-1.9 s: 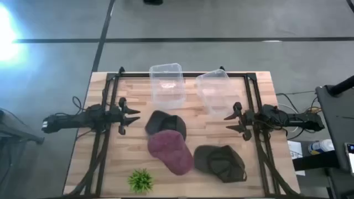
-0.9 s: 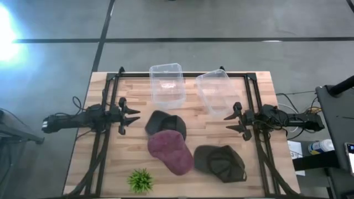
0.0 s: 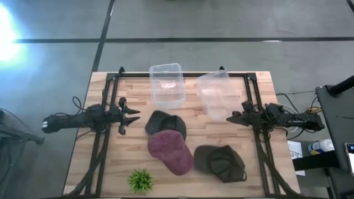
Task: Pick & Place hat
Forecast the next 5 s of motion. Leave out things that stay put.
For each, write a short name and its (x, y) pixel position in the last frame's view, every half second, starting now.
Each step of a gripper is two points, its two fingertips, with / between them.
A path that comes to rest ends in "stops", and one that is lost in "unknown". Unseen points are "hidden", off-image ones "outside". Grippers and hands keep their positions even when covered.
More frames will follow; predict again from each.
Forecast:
dark olive cap: (221, 163) (221, 163) (221, 163) (221, 163) (221, 160) (221, 126) (222, 92) (220, 82) (215, 88) (211, 93) (211, 93)
maroon cap: (170, 151) (170, 151) (170, 151) (170, 151) (170, 151) (168, 144) (166, 137) (165, 134) stops
robot's right gripper: (231, 120)/(227, 120) (228, 120)/(225, 118) (220, 140)/(222, 134) (214, 149)/(215, 140) (211, 153)/(212, 147) (213, 148)/(213, 148) (221, 99)/(221, 99) (228, 71)/(228, 71) (217, 81)/(217, 81) (211, 94)/(215, 92) (214, 82)/(221, 78)

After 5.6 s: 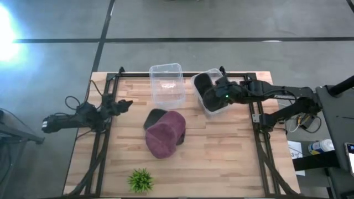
maroon cap: (165, 134) (165, 134) (165, 134) (159, 137) (158, 137) (158, 137) (159, 137) (161, 136) (161, 125) (160, 107) (165, 99)
black cap: (165, 127) (165, 127) (165, 127) (164, 126) (164, 125) (164, 125) (165, 125) (166, 124) (169, 123) stops
robot's left gripper: (134, 102)/(132, 103) (142, 117)/(142, 119) (147, 135)/(148, 137) (148, 136)/(150, 137) (149, 135)/(151, 137) (148, 135)/(150, 137) (148, 135)/(150, 137) (150, 134)/(152, 136) (156, 134)/(158, 136) (148, 117)/(147, 120) (152, 121)/(153, 125)
robot's right gripper: (207, 97)/(214, 93) (190, 121)/(195, 116) (182, 132)/(188, 128) (183, 128)/(190, 125) (176, 126)/(182, 123) (174, 126)/(179, 122) (176, 125)/(181, 122) (169, 130)/(173, 127) (172, 126)/(172, 126) (184, 79)/(184, 79) (174, 84)/(174, 84)

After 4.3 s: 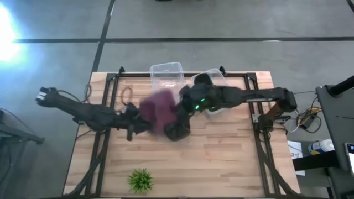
maroon cap: (159, 111) (163, 102) (167, 94) (171, 87) stops
black cap: (171, 123) (171, 123) (171, 123) (171, 123) (171, 123) (171, 124) (171, 124) (171, 124) (176, 110) (181, 93) (186, 76)
robot's left gripper: (153, 124)/(153, 126) (151, 117)/(151, 121) (152, 127)/(153, 130) (145, 105)/(148, 107) (151, 105)/(152, 108) (156, 106)/(156, 110) (156, 104)/(157, 108) (159, 113)/(159, 116) (154, 121)/(154, 121) (156, 99)/(156, 99) (159, 76)/(159, 76)
robot's right gripper: (172, 108)/(172, 108) (177, 77)/(177, 77) (168, 90)/(172, 86) (181, 123)/(185, 117) (180, 133)/(185, 128) (183, 137)/(188, 133) (193, 137)/(198, 134) (191, 136)/(196, 132) (186, 124)/(191, 119) (199, 103)/(203, 98) (202, 97)/(207, 94)

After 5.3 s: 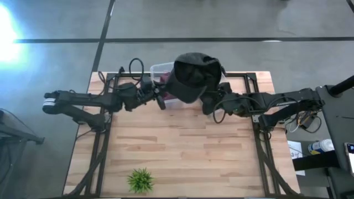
black cap: (194, 77) (196, 74) (196, 72) (201, 76) (207, 80) (215, 84) (214, 89) (213, 95) stops
robot's left gripper: (170, 81)/(170, 81) (172, 77)/(172, 77) (173, 76)/(173, 76) (179, 79)/(179, 79) (184, 83)/(184, 83) (177, 88)/(180, 93) (169, 96)/(173, 102) (167, 97)/(172, 104) (168, 100)/(172, 107) (165, 110)/(165, 117) (150, 116)/(147, 121)
robot's right gripper: (199, 95)/(205, 93) (204, 98)/(209, 95) (205, 96)/(209, 94) (202, 97)/(209, 94) (203, 95)/(206, 94) (216, 94)/(216, 94) (219, 96)/(220, 96) (219, 108)/(220, 108) (218, 104)/(224, 102) (217, 108)/(221, 105) (228, 106)/(231, 103)

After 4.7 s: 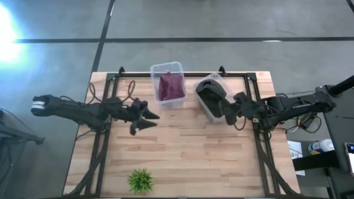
robot's left gripper: (159, 117)/(157, 123) (146, 116)/(143, 122) (141, 117)/(138, 123) (140, 114)/(138, 120) (140, 115)/(138, 120) (140, 117)/(138, 125) (140, 113)/(139, 120) stops
robot's right gripper: (220, 109)/(223, 107) (226, 105)/(229, 102) (230, 105)/(231, 102) (233, 103)/(234, 99) (230, 106)/(232, 102) (229, 107)/(231, 103) (229, 107)/(231, 103) (229, 107)/(231, 103) (229, 121)/(229, 116) (227, 128)/(225, 123) (227, 130)/(225, 125)

